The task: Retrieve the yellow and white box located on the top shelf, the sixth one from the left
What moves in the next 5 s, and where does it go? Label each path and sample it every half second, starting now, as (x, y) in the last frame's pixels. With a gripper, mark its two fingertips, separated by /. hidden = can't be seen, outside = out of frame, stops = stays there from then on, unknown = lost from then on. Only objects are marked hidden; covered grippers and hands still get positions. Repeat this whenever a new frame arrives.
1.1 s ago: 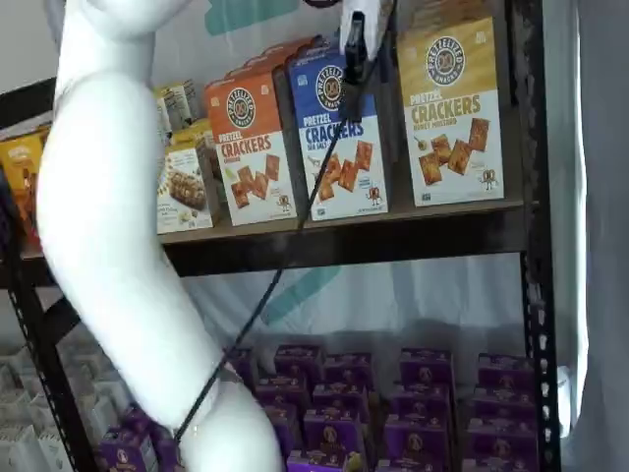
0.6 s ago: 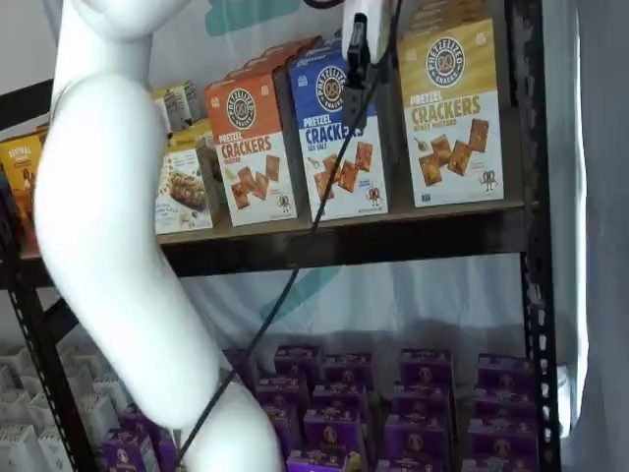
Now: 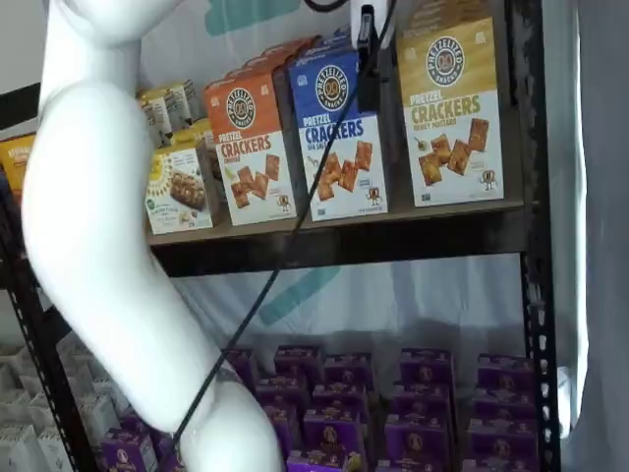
gripper: (368, 105)/(378, 72) (371, 65)/(384, 20) (395, 56)/(403, 12) (408, 54)/(415, 14) (415, 62)/(421, 23) (415, 69)/(420, 36) (419, 74)/(423, 45) (419, 77)/(423, 53) stops

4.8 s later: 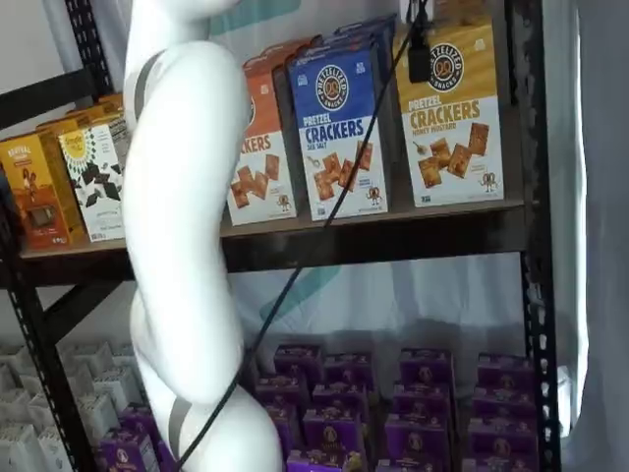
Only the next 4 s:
yellow and white pretzel crackers box: (449, 117) (449, 113) (450, 108) (444, 106) (438, 114) (427, 135) (393, 158) (366, 176) (350, 187)
gripper: (420, 75)/(423, 55) (419, 70)/(422, 50) (421, 64)/(424, 44) (412, 63)/(416, 41) (406, 72)/(409, 48) (390, 91)/(395, 66) (357, 115)/(365, 92) (324, 139)/(335, 117) (309, 146)/(321, 125)

